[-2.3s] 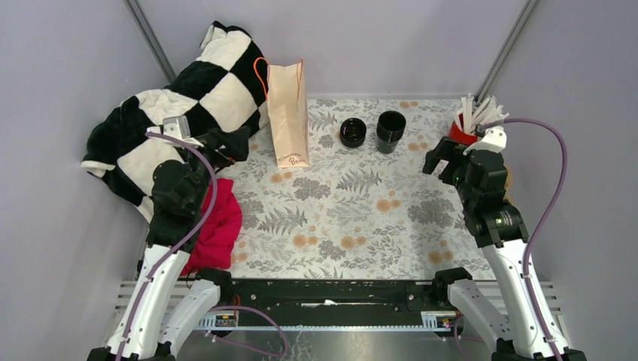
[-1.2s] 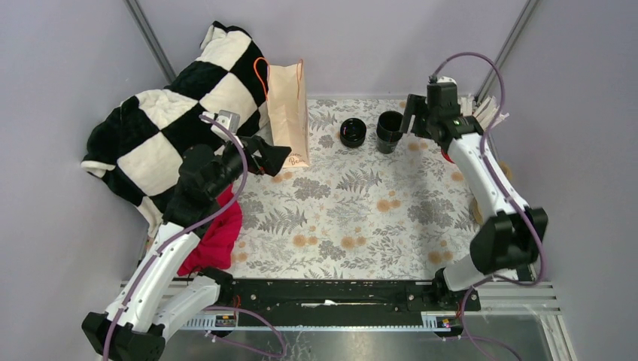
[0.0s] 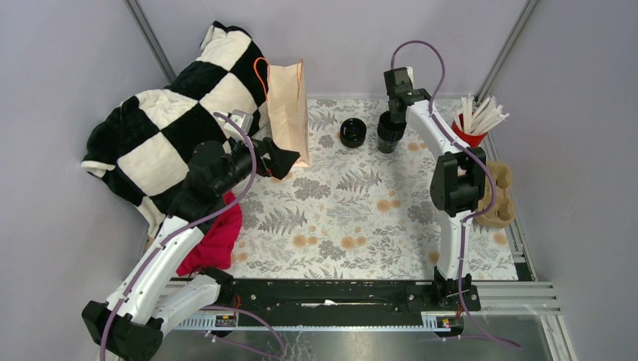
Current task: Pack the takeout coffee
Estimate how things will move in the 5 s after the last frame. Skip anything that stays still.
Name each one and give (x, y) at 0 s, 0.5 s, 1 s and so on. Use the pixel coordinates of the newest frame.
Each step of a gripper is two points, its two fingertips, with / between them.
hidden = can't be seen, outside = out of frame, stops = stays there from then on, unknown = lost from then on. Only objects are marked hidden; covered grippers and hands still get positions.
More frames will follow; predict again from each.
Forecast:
dark translucent cup: (390, 130) (389, 128) (390, 125) (391, 123) (394, 106) (361, 154) (332, 198) stops
robot's right gripper: (403, 119)/(408, 118) (405, 117)/(405, 117) (405, 118)/(405, 118) (406, 112)/(406, 112) (411, 99)/(412, 99) (354, 165)/(355, 165) (344, 187)/(345, 187) (341, 191)/(349, 188) (341, 126)/(359, 123) (341, 124)/(355, 121) (339, 124)/(349, 122)

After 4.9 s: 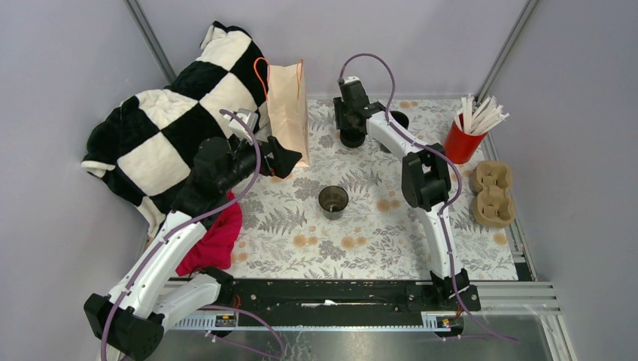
black cup lid: (353, 131) (353, 131) (353, 131) (353, 131) (353, 131) (352, 130) (352, 128) (352, 128) (352, 125) (346, 134) (324, 168)
robot's left gripper: (277, 145)/(301, 153) (277, 145)/(301, 153) (277, 145)/(301, 153) (277, 145)/(301, 153) (277, 146)/(301, 153) (277, 146)/(301, 153) (277, 146)/(301, 153) (278, 146)/(302, 154) (278, 146)/(302, 154) (283, 150)/(306, 155) (286, 155)/(305, 150)
robot's right gripper: (339, 124)/(350, 122) (340, 128)/(346, 127) (338, 128)/(345, 127) (341, 128)/(343, 128) (340, 133)/(345, 132) (341, 130)/(344, 130) (342, 131)/(345, 131) (342, 131)/(345, 130) (343, 130)/(343, 130) (340, 130)/(341, 130) (317, 168)/(317, 168)

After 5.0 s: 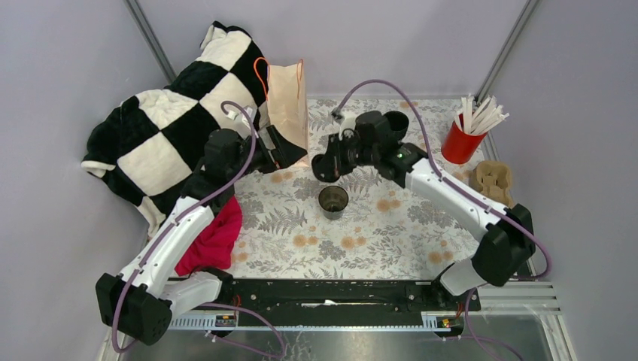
black cup lid: (325, 168) (319, 176) (317, 178) (315, 178) (313, 174) (310, 168) (309, 168) (310, 167) (317, 166) (323, 168) (321, 172)
robot's left gripper: (286, 155)/(305, 150) (296, 163)/(309, 153) (309, 171)/(316, 165) (311, 173)/(314, 172) (308, 164)/(310, 164) (309, 159)/(310, 159) (307, 159)/(309, 159) (303, 160)/(306, 159) (287, 165)/(305, 160) (312, 175)/(316, 156) (323, 164)/(324, 152)
robot's right gripper: (316, 169)/(317, 169) (308, 180)/(308, 180) (306, 183)/(306, 182) (308, 189)/(322, 181) (336, 175)/(346, 175) (323, 176)/(326, 176) (310, 179)/(317, 177) (309, 177)/(314, 176) (324, 176)/(330, 172) (328, 176)/(334, 170) (323, 181)/(328, 175)

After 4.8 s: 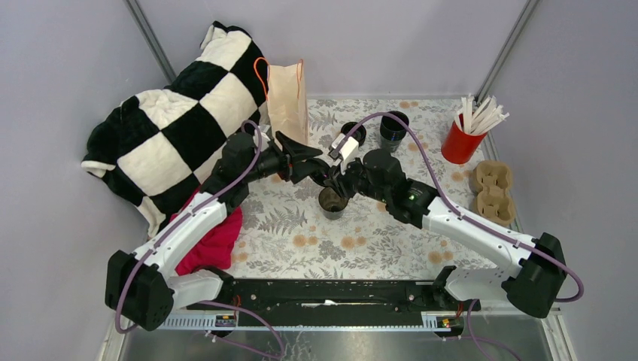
black cup lid: (321, 172) (320, 171) (318, 170) (317, 171) (316, 173) (314, 173) (314, 174) (315, 171) (324, 174) (331, 183) (333, 194)
robot's left gripper: (320, 164)/(321, 150) (323, 159)/(324, 155) (318, 159)/(319, 158) (318, 173)/(317, 173) (316, 176)/(316, 177) (316, 177)/(315, 177) (316, 176)/(315, 177) (318, 177)/(315, 178) (287, 166)/(295, 164) (281, 172)/(300, 167) (282, 174)/(302, 171)
robot's right gripper: (324, 180)/(330, 174) (322, 178)/(328, 172) (325, 190)/(347, 174) (334, 175)/(343, 167) (318, 186)/(328, 171) (315, 184)/(324, 168) (314, 183)/(322, 168) (314, 179)/(323, 166) (330, 180)/(346, 170) (330, 188)/(348, 176) (328, 199)/(345, 185)

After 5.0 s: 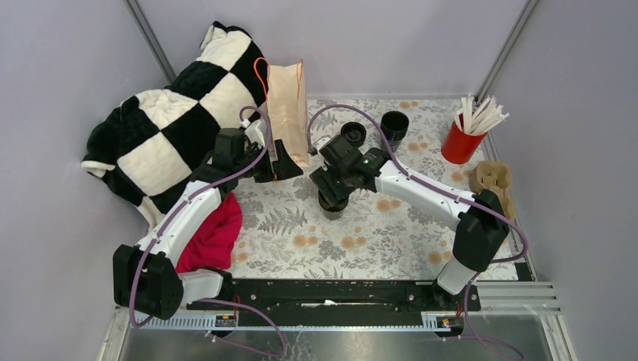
robot's left gripper: (282, 174)/(302, 171) (282, 174)/(302, 170) (282, 174)/(302, 171) (282, 174)/(302, 171) (282, 174)/(302, 171) (283, 176)/(303, 172) (284, 176)/(303, 173) (284, 176)/(303, 173) (288, 178)/(306, 175) (307, 193)/(321, 188) (311, 198)/(323, 191)

